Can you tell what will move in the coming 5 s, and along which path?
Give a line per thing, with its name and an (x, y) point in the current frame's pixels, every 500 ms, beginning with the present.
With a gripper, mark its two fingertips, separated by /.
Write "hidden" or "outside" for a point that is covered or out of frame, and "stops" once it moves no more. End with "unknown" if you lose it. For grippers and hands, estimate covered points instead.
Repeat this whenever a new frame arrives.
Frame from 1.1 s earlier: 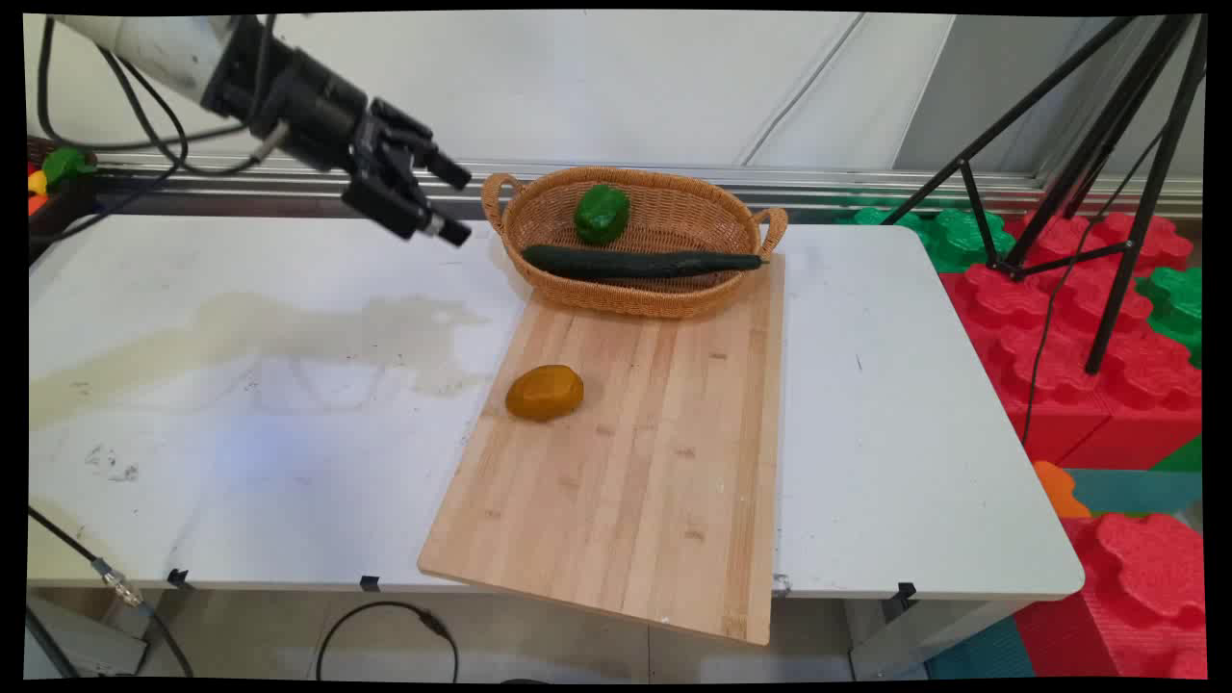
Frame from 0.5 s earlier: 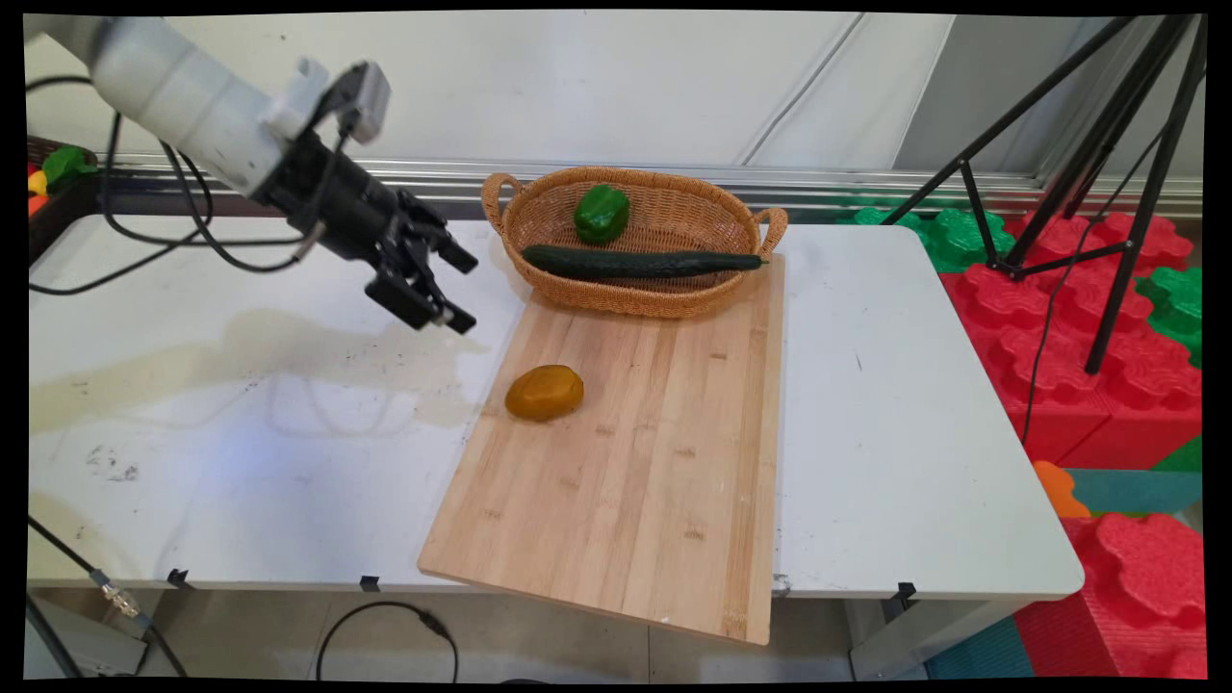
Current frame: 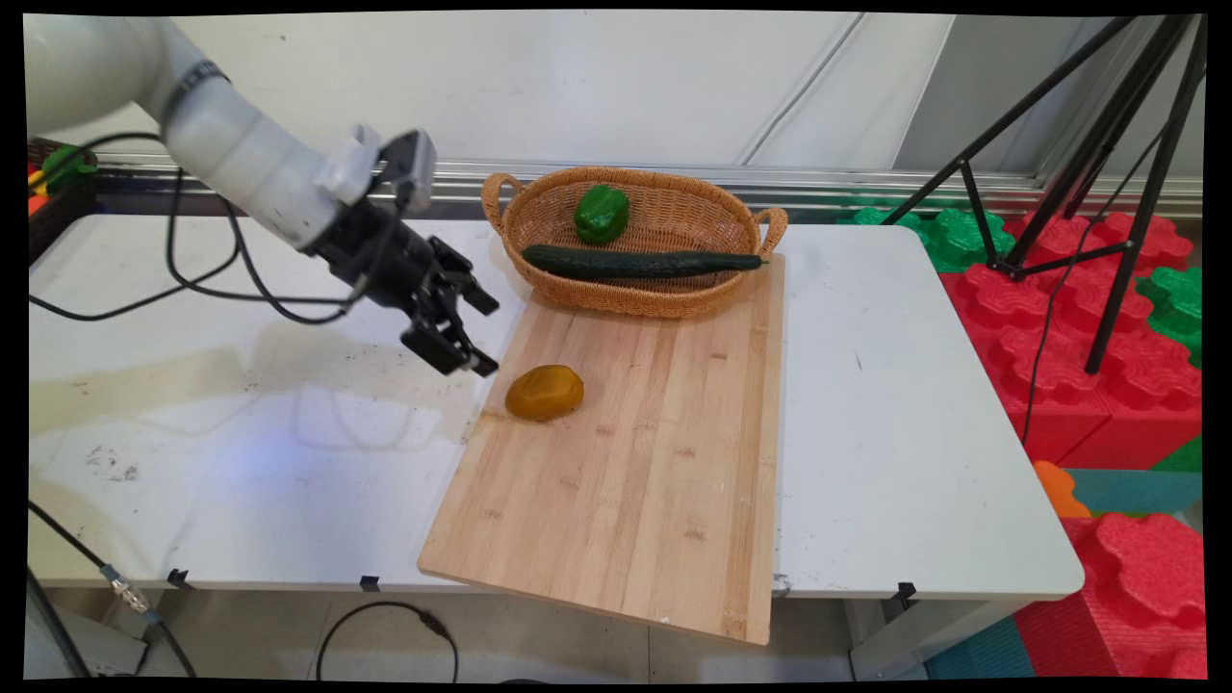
yellow-brown potato: (545, 393) (545, 393) (545, 393) (548, 390) (547, 382) (538, 352) (528, 297) (532, 237) (562, 169) (606, 154) (630, 170)
black robot gripper: (493, 370)/(495, 308) (518, 399)/(518, 337) (543, 417)/(541, 355) (557, 417)/(552, 366) (560, 408)/(552, 367) (553, 379)/(545, 336) (544, 325)/(538, 280) (551, 266)/(543, 221) (585, 196)/(572, 156) (629, 175)/(615, 142) (653, 188)/(639, 158)

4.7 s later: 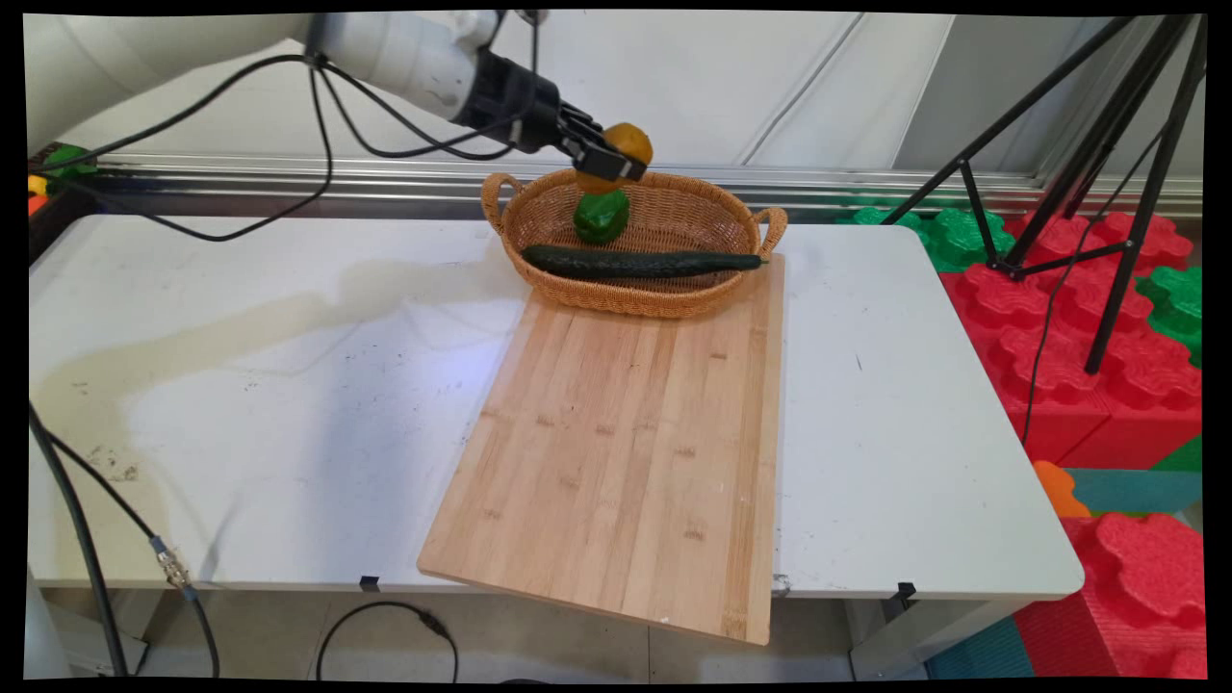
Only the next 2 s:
yellow-brown potato: (618, 154) (636, 177) (653, 196) (668, 201) (676, 202)
black robot gripper: (641, 173)/(628, 142) (659, 195)/(645, 166) (676, 215)/(663, 185) (689, 221)/(677, 191) (697, 221)/(685, 191)

